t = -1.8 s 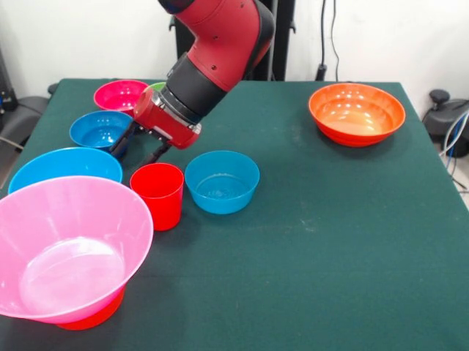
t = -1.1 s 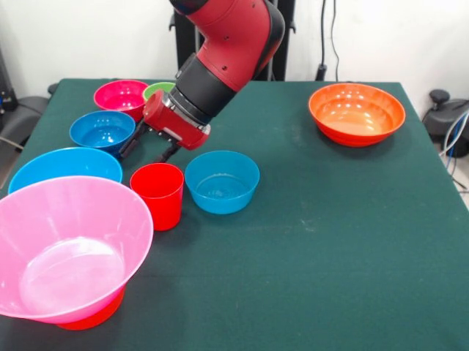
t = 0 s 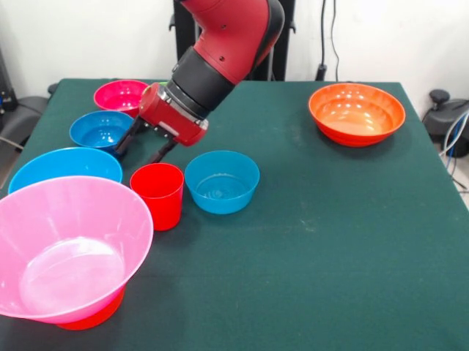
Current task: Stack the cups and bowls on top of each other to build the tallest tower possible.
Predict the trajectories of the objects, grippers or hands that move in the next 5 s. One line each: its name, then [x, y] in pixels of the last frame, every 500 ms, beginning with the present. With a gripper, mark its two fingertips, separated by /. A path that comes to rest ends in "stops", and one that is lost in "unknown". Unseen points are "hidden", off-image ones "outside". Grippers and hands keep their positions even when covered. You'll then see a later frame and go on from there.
large blue bowl: [67, 183] [67, 183] [67, 183] [67, 183] [67, 183] [67, 183] [63, 183] [60, 174] [60, 174] [59, 167] [43, 149]
gripper: [146, 171]/[124, 158] [134, 168]/[112, 155] [131, 168]/[109, 155] [131, 170]/[110, 157] [133, 177]/[111, 165] [127, 178]/[105, 166] [117, 180]/[95, 168] [110, 183]/[110, 183] [112, 185]/[112, 185] [113, 183]/[113, 183] [101, 173]/[101, 173]

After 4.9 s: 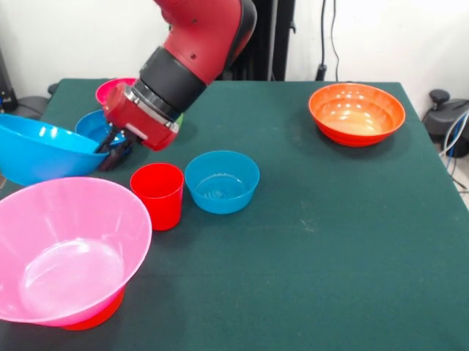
large blue bowl: [45, 151] [30, 138] [12, 113] [0, 80] [20, 82] [56, 103] [66, 114] [65, 125] [55, 139] [45, 167] [50, 217]
gripper: [101, 173]/[101, 173] [88, 158]/[88, 158] [71, 132]/[71, 132] [59, 105]/[59, 105] [80, 107]/[80, 107] [113, 123]/[113, 123] [129, 132]/[129, 132] [127, 147]/[127, 147] [119, 160]/[119, 160] [118, 187]/[118, 187] [125, 241]/[125, 241]

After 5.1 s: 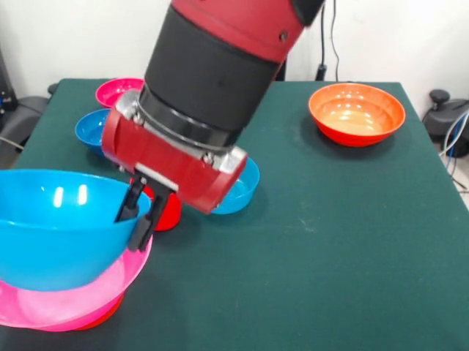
large blue bowl: [51, 227] [66, 243] [67, 205] [35, 210] [19, 228] [39, 232] [63, 212] [63, 202] [59, 210] [62, 221] [64, 228]
gripper: [127, 246]/[127, 246] [139, 265]/[139, 265] [141, 231]/[141, 231] [116, 231]/[116, 231] [96, 253]/[96, 253] [116, 263]/[116, 263] [144, 232]/[144, 232] [144, 220]/[144, 220] [141, 230]/[141, 230] [143, 240]/[143, 240] [147, 249]/[147, 249]

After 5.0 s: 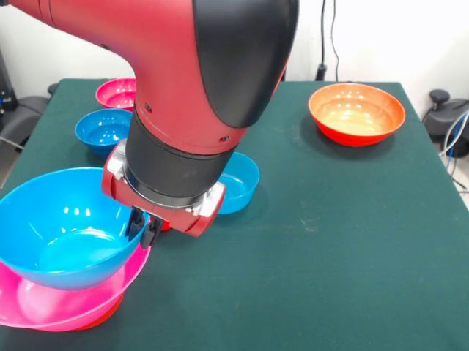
large blue bowl: [64, 228] [63, 230] [54, 238] [30, 242] [26, 241] [29, 242] [29, 239] [32, 237] [37, 235] [49, 245] [58, 256]
gripper: [147, 249]/[147, 249] [145, 250]/[145, 250] [139, 260]/[139, 260] [119, 261]/[119, 261] [110, 260]/[110, 260] [117, 260]/[117, 260] [116, 257]/[116, 257] [119, 254]/[119, 254] [125, 251]/[125, 251] [142, 256]/[113, 245] [149, 256]/[108, 242]

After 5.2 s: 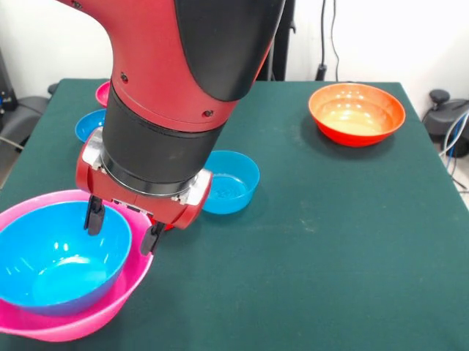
gripper: [147, 256]/[107, 241] [140, 252]/[100, 237] [138, 250]/[98, 235] [138, 236]/[97, 219] [181, 190]/[138, 173] [236, 134]/[193, 115] [278, 97]/[240, 78] [285, 102]/[250, 81] [281, 118]/[249, 97] [281, 129]/[251, 108] [286, 154]/[258, 134]

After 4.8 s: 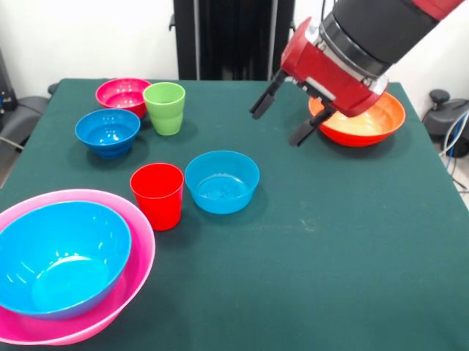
gripper: [288, 140]/[258, 119] [282, 174]/[254, 154] [263, 182]/[237, 164] [247, 178]/[223, 160] [239, 169]/[216, 152] [243, 162]/[221, 145] [251, 164]/[228, 147] [263, 169]/[240, 151] [277, 173]/[253, 157] [277, 184]/[254, 169] [273, 189]/[251, 174]

